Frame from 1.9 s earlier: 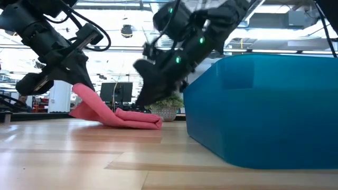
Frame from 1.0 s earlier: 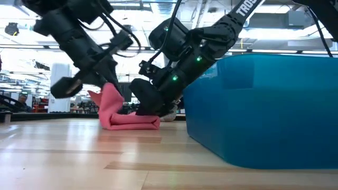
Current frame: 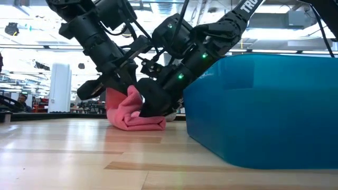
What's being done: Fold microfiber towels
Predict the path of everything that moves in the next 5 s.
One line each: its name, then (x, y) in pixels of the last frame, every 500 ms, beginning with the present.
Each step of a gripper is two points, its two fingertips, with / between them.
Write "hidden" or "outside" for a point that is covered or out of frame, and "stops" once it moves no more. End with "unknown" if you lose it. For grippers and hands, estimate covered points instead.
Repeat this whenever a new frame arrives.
pink microfiber towel: (130, 113) (134, 111) (136, 111) (140, 113) (147, 117) (154, 116) (159, 114) (160, 116) (159, 117) (160, 119) (163, 118)
blue plastic bin: (269, 110) (271, 110) (278, 110) (281, 111) (281, 111) (281, 111) (281, 111) (281, 111) (278, 112) (268, 112) (260, 112)
robot's left gripper: (142, 99)/(142, 99) (143, 92)/(143, 92) (143, 91)/(143, 91) (143, 92)/(143, 92) (148, 107)/(148, 107) (162, 105)/(162, 104) (165, 100)/(172, 92) (163, 100)/(173, 89) (167, 96)/(176, 83) (167, 95)/(175, 81) (159, 82)/(166, 67)
robot's right gripper: (137, 129)/(144, 126) (143, 125)/(148, 122) (157, 118)/(159, 114) (180, 108)/(179, 104) (197, 56)/(198, 56) (201, 59)/(202, 59) (197, 65)/(196, 68) (183, 83)/(183, 84) (162, 105)/(163, 103) (171, 109)/(174, 105) (179, 113)/(182, 109)

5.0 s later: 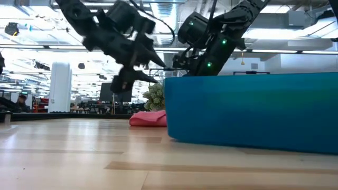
robot's left gripper: (159, 82)/(166, 67) (138, 102)/(139, 101) (137, 126)/(137, 127) (146, 114)/(146, 114) (136, 128)/(136, 128) (143, 119)/(143, 119) (144, 115)/(144, 115) (148, 104)/(148, 104) (155, 108)/(155, 108) (163, 73)/(163, 73) (171, 114)/(171, 114)
robot's right gripper: (179, 113)/(182, 109) (179, 113)/(182, 109) (178, 112)/(181, 109) (179, 113)/(182, 109) (179, 113)/(182, 109) (179, 113)/(181, 109) (179, 113)/(182, 109) (180, 113)/(183, 110) (186, 111)/(189, 108) (193, 122)/(197, 119) (194, 122)/(198, 120)

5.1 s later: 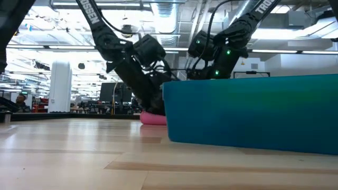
pink microfiber towel: (168, 118) (170, 117) (175, 116) (175, 117) (175, 118) (175, 118) (176, 117) (179, 118) (179, 118) (177, 118) (169, 116)
robot's left gripper: (169, 118)/(169, 118) (171, 117)/(171, 117) (176, 99)/(176, 99) (169, 111)/(170, 111) (171, 114)/(172, 114) (175, 110)/(176, 110) (174, 108)/(175, 108) (171, 121)/(172, 121) (166, 127)/(168, 127) (154, 129)/(155, 129) (121, 118)/(121, 118)
robot's right gripper: (195, 119)/(199, 117) (189, 112)/(193, 111) (198, 125)/(203, 123) (199, 106)/(204, 106) (199, 108)/(203, 108) (198, 122)/(202, 122) (201, 118)/(202, 117) (204, 113)/(204, 113) (205, 112)/(206, 112) (201, 111)/(201, 111) (189, 105)/(190, 105)

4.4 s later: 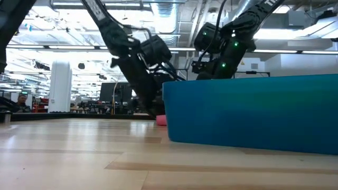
pink microfiber towel: (179, 119) (171, 117) (162, 115) (154, 112) (145, 114) (141, 114) (137, 112) (135, 112) (135, 115) (135, 118) (136, 119)
robot's left gripper: (160, 131)/(161, 131) (120, 122)/(120, 123) (130, 99)/(130, 99) (131, 102)/(131, 102) (131, 114)/(131, 114) (132, 112)/(132, 112) (128, 86)/(128, 86) (121, 98)/(124, 98) (111, 89)/(119, 89) (114, 102)/(126, 99) (123, 111)/(136, 105)
robot's right gripper: (202, 112)/(202, 112) (192, 107)/(192, 106) (174, 96)/(175, 96) (165, 102)/(166, 103) (152, 107)/(153, 107) (139, 116)/(140, 116) (139, 121)/(140, 121) (138, 120)/(140, 120) (138, 118)/(139, 118) stops

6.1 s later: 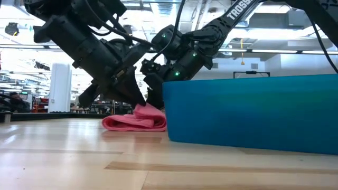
pink microfiber towel: (137, 119) (134, 115) (115, 114) (102, 113) (81, 113) (64, 113) (55, 113) (44, 114) (34, 115) (35, 116) (49, 116)
robot's left gripper: (144, 105)/(144, 105) (140, 89)/(140, 89) (111, 99)/(111, 99) (103, 100)/(103, 100) (77, 103)/(77, 103) (51, 108)/(51, 108) (44, 106)/(44, 106) (31, 104)/(31, 104) (14, 113)/(14, 113) (8, 129)/(8, 129) (24, 131)/(24, 131)
robot's right gripper: (139, 119)/(140, 118) (135, 99)/(136, 100) (123, 87)/(124, 87) (118, 83)/(123, 84) (118, 78)/(124, 81) (104, 66)/(110, 71) (86, 83)/(91, 86) (73, 82)/(77, 83) (68, 78)/(71, 79) (65, 69)/(69, 71) (66, 69)/(70, 71)

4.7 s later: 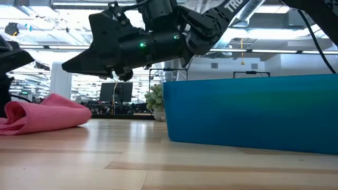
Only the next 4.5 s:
pink microfiber towel: (39, 116) (56, 116) (69, 116) (71, 117) (67, 117) (67, 118) (68, 118) (68, 119) (68, 122) (68, 124)
robot's left gripper: (12, 129)/(12, 129) (33, 130)/(33, 130) (58, 128)/(58, 128) (58, 127)/(58, 127) (32, 111)/(38, 110) (88, 85)/(89, 84) (88, 127)/(88, 127) (86, 131)/(86, 131) (86, 131)/(86, 131) (87, 129)/(88, 129)
robot's right gripper: (65, 69)/(69, 70) (73, 82)/(77, 83) (85, 96)/(87, 96) (91, 124)/(91, 124) (89, 127)/(89, 126) (88, 126)/(89, 126) (88, 127)/(89, 126) (83, 102)/(84, 102) (88, 119)/(89, 119) (89, 123)/(90, 123)

